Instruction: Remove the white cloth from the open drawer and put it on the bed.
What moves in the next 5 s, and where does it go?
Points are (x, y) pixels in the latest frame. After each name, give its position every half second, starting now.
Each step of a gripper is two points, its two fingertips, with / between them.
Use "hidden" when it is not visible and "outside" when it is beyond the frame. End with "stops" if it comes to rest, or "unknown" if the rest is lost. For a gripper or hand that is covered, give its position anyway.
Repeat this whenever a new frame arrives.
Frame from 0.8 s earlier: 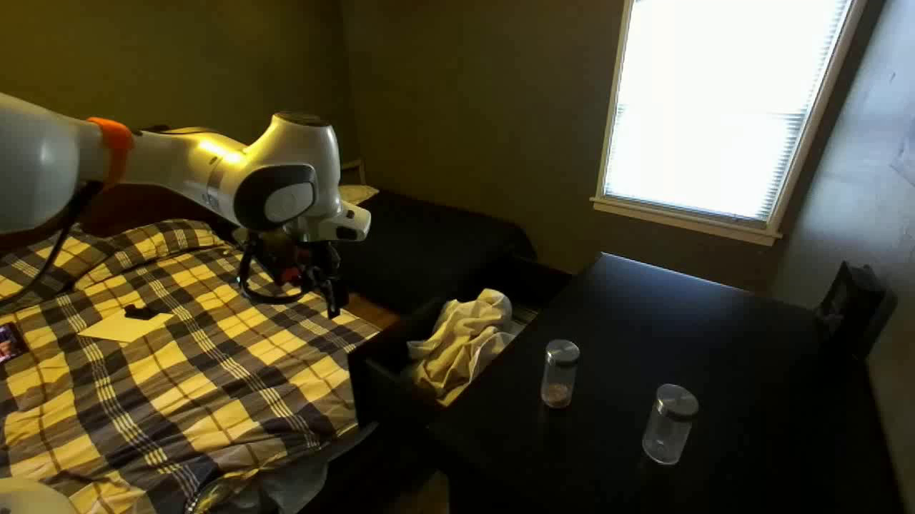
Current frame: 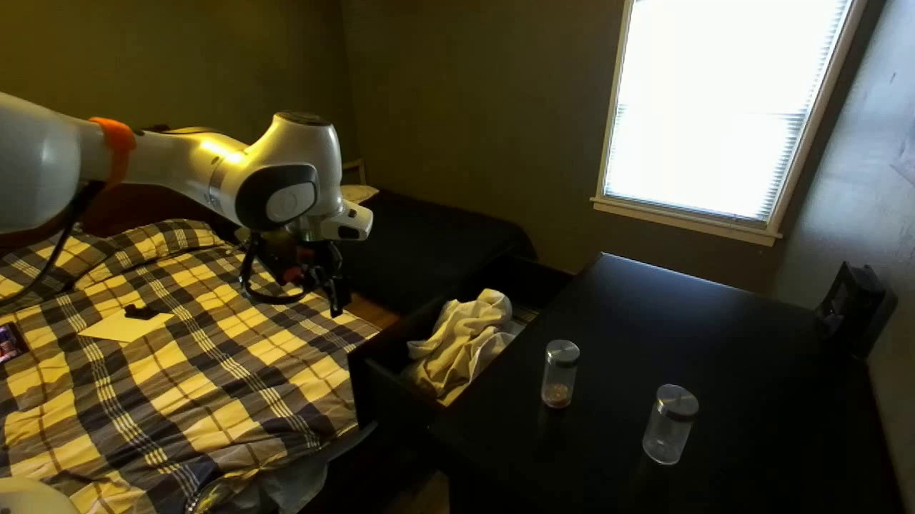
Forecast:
white cloth: (463, 338) (463, 338) (463, 338) (463, 338) (463, 338) (464, 337) (468, 321) (472, 298) (478, 265) (480, 204) (465, 166)
beige cloth: (455, 361) (455, 361) (455, 361) (455, 361) (455, 361) (455, 361) (455, 356) (455, 349) (451, 336) (455, 338) (459, 344)
gripper: (338, 315)/(313, 290) (399, 303)/(377, 278) (453, 308)/(433, 282) (468, 322)/(449, 298) (462, 327)/(448, 309) (461, 323)/(457, 318) (462, 310)/(462, 310) (467, 239)/(467, 239) (472, 172)/(472, 172) (479, 85)/(478, 85) (466, 24)/(465, 24)

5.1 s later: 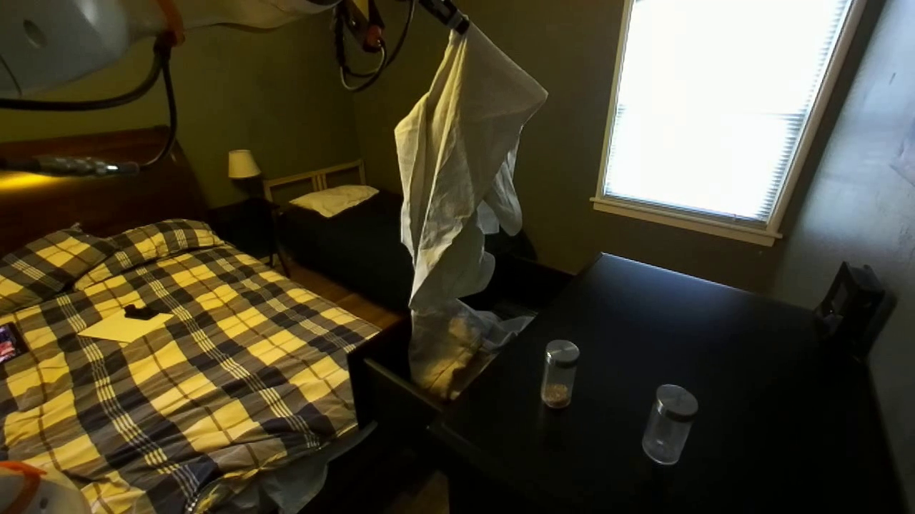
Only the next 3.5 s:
white cloth: (462, 163) (478, 165) (411, 198) (339, 232) (266, 267) (243, 344) (229, 390) (229, 390)
gripper: (467, 27)/(466, 27) (453, 34)/(452, 34) (326, 55)/(326, 54) (264, 115)/(263, 114) (227, 170)/(227, 170) (227, 201)/(221, 200) (264, 186)/(235, 184) (298, 140)/(256, 145)

